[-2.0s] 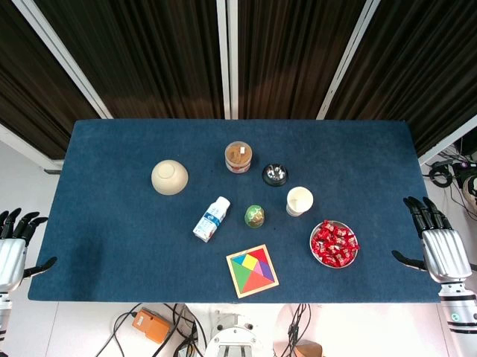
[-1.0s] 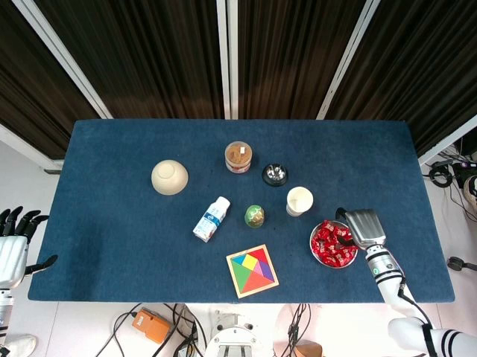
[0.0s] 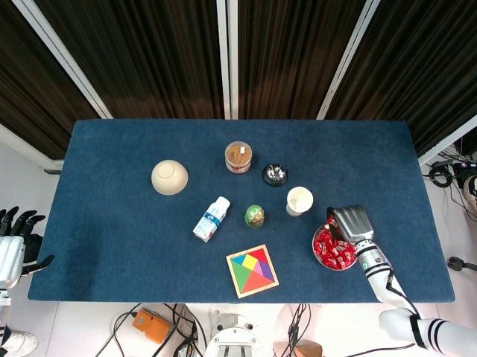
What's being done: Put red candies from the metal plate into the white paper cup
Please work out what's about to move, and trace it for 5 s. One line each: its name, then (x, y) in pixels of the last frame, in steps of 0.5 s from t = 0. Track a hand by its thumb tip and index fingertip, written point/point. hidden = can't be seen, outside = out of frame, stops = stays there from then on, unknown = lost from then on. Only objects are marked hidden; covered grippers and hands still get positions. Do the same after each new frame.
red wrapped candy: (332, 221) (328, 208) (312, 195) (299, 203) stops
red wrapped candy: (330, 242) (330, 242) (330, 242) (330, 242) (330, 242) (330, 242) (331, 242) (333, 235) (326, 208) (304, 197) (293, 203)
right robot hand: (330, 225)/(328, 216) (327, 213)/(325, 203) (310, 199)/(306, 186) (304, 210)/(298, 192) (334, 236)/(326, 215) (336, 250)/(327, 230) (334, 248)/(328, 232) (337, 241)/(331, 228) (329, 213)/(325, 201) (309, 201)/(304, 190) (307, 203)/(300, 182)

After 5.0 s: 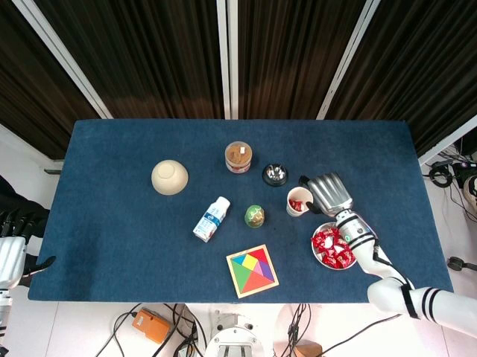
red wrapped candy: (321, 248) (321, 248) (323, 247) (326, 241) (321, 201) (301, 195) (297, 202) stops
red wrapped candy: (330, 252) (330, 252) (329, 251) (327, 249) (326, 249) (326, 249) (326, 249) (326, 249) (326, 249) (327, 247) (326, 232)
right robot hand: (307, 203)/(300, 182) (335, 249)/(328, 231) (331, 256)/(326, 239) (329, 245)/(326, 236) (322, 205)/(317, 196) (301, 199)/(297, 190) (309, 211)/(299, 192) (332, 249)/(321, 232) (332, 254)/(322, 240) (330, 252)/(323, 240) (326, 238)/(322, 226)

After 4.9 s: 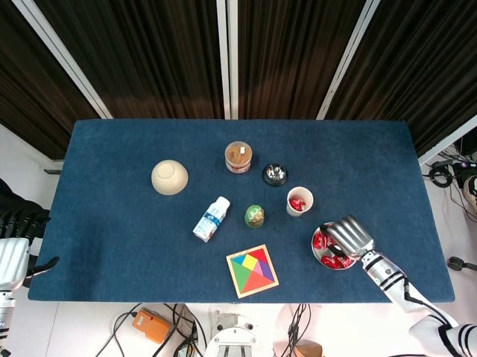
red wrapped candy: (329, 240) (313, 200) (299, 199) (294, 199) stops
red wrapped candy: (317, 240) (317, 240) (317, 240) (317, 240) (317, 240) (317, 242) (318, 245) (310, 215) (303, 201) stops
right robot hand: (329, 246)/(324, 234) (315, 206)/(312, 193) (309, 203)/(300, 185) (316, 222)/(304, 205) (326, 245)/(313, 231) (323, 246)/(312, 233) (323, 248)/(314, 236) (314, 219)/(308, 207) (306, 202)/(300, 188) (309, 207)/(300, 192) (333, 231)/(321, 212)

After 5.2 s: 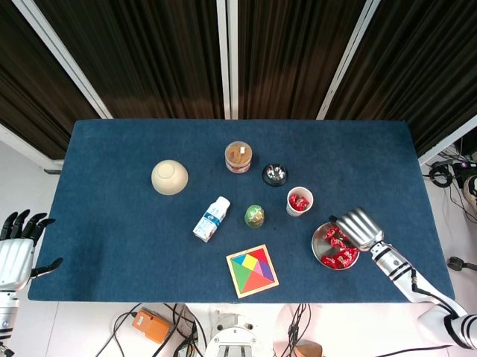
red wrapped candy: (329, 234) (329, 234) (328, 230) (318, 213) (299, 198) stops
red wrapped candy: (341, 232) hidden hidden (344, 235) hidden hidden (343, 231) (342, 231) (338, 231) (336, 230) (319, 205)
right robot hand: (343, 241)/(330, 220) (332, 241)/(323, 222) (329, 235)/(323, 222) (319, 218)/(316, 207) (300, 203)/(295, 191) (321, 214)/(313, 197) (353, 234)/(350, 218) (348, 238)/(345, 222) (337, 238)/(336, 222) (334, 236)/(333, 223) (317, 211)/(316, 199)

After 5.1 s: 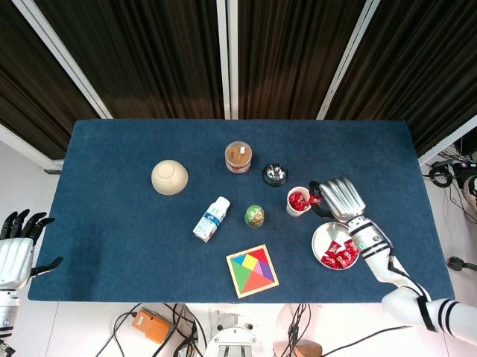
red wrapped candy: (315, 199) (302, 198) stops
red wrapped candy: (333, 248) (333, 248) (333, 248) (333, 249) (332, 249) (334, 241) (317, 210) (304, 202) (294, 200) stops
right robot hand: (312, 205)/(312, 193) (301, 203)/(295, 187) (330, 227)/(323, 210) (336, 243)/(329, 225) (334, 254)/(326, 237) (333, 245)/(329, 233) (314, 215)/(312, 204) (306, 209)/(300, 193) (303, 209)/(291, 189) (338, 237)/(331, 216) (341, 263)/(331, 243)

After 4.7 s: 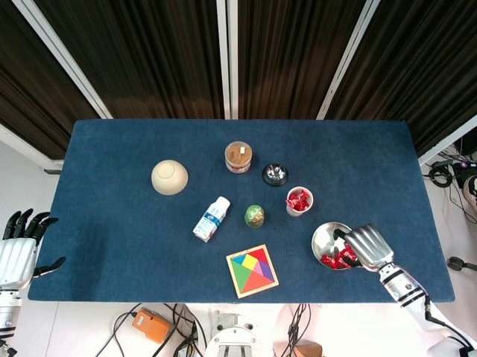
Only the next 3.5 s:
red wrapped candy: (329, 261) (329, 261) (329, 256) (332, 255) (332, 244) (315, 200) (302, 196) (302, 196)
right robot hand: (343, 257)/(335, 238) (339, 267)/(329, 247) (330, 264)/(321, 246) (329, 259)/(328, 251) (329, 248)/(329, 242) (312, 205)/(312, 198) (297, 202)/(297, 195) (300, 204)/(295, 190)

